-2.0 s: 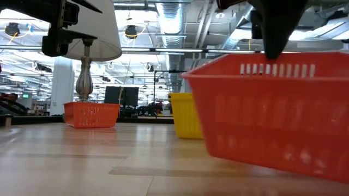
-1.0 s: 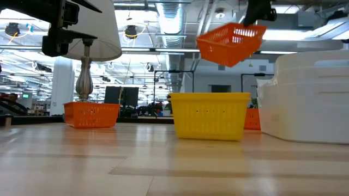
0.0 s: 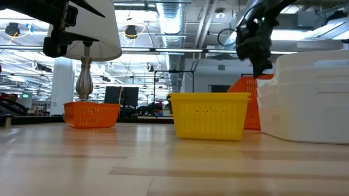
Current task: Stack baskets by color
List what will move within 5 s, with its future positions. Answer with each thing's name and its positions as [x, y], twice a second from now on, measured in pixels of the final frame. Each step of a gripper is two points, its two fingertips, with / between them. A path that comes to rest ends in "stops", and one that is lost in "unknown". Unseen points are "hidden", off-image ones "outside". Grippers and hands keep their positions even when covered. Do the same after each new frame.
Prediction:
orange plastic basket: [251, 93] [250, 99] [248, 104] [246, 109] [246, 109] [246, 113] stops
orange plastic basket: [92, 114] [92, 114] [92, 114] [92, 114] [92, 114] [92, 114] [92, 114] [92, 114] [92, 114] [105, 107] [126, 94]
robot's right gripper: [254, 77]/[254, 77] [250, 87]/[250, 87] [248, 95]/[249, 97] [240, 84]/[243, 88] [244, 88]/[247, 91] [249, 97]/[251, 100] [242, 99]/[243, 101] [188, 61]/[190, 64] [135, 62]/[143, 68] [109, 91]/[120, 97] [110, 111]/[116, 113]

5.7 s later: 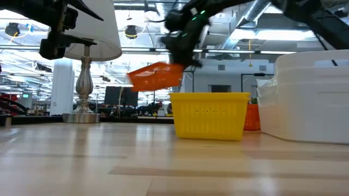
orange plastic basket: [156, 77] [203, 64] [242, 56] [246, 69] [249, 81] [247, 90] [246, 102] [245, 113] stops
robot's left gripper: [97, 43]/[103, 22] [98, 44]/[104, 24] [96, 48]/[103, 28] [96, 48]/[103, 28] [96, 48]/[103, 28] [96, 48]/[103, 28] [96, 48]/[103, 28] [96, 48]/[103, 27] [22, 46]/[21, 7] outside outside
robot's right gripper: [170, 78]/[170, 78] [229, 44]/[229, 44] [239, 53]/[239, 53] [248, 66]/[248, 66] [243, 78]/[242, 78] [240, 87]/[239, 87] [240, 88]/[234, 89] [224, 78]/[218, 79] [205, 40]/[202, 44] [206, 32]/[203, 37] [209, 31]/[206, 37]

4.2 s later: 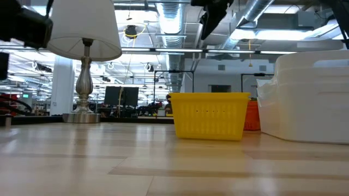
yellow plastic basket: hidden hidden [4, 113] [83, 114] [83, 114] [83, 114] [93, 110] [142, 87] [191, 65] [219, 56] [214, 68]
robot's left gripper: outside outside [22, 135]/[47, 120] [123, 96]/[136, 80] [130, 57]/[137, 40] [102, 9]/outside [96, 10]/outside stops
robot's right gripper: [205, 35]/[202, 39] [206, 31]/[203, 37] [210, 29]/[207, 36] [186, 12]/[189, 22] [154, 22]/[162, 34] [117, 81]/[131, 90] [117, 107]/[123, 109] [150, 34]/[151, 34] [235, 24]/[236, 24] [231, 58]/[232, 58] [229, 71]/[231, 72]

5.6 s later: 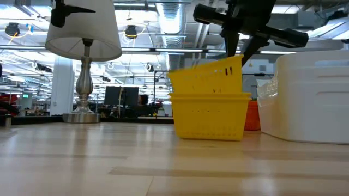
yellow plastic basket: [207, 83] [208, 95] [209, 109] stops
robot's left gripper: [96, 12]/outside [95, 15]/outside [93, 19]/[98, 2] [97, 19]/[101, 2] outside [112, 17]/outside [103, 40]/[96, 22] [99, 47]/[91, 29] [98, 68]/[97, 54] stops
robot's right gripper: [229, 74]/[235, 76] [223, 71]/[239, 76] [209, 45]/[225, 53] outside outside outside/[288, 3] [311, 3]/[294, 19] [309, 7]/[290, 23] [310, 23]/[290, 35] [310, 26]/[290, 37] [310, 26]/[290, 37]

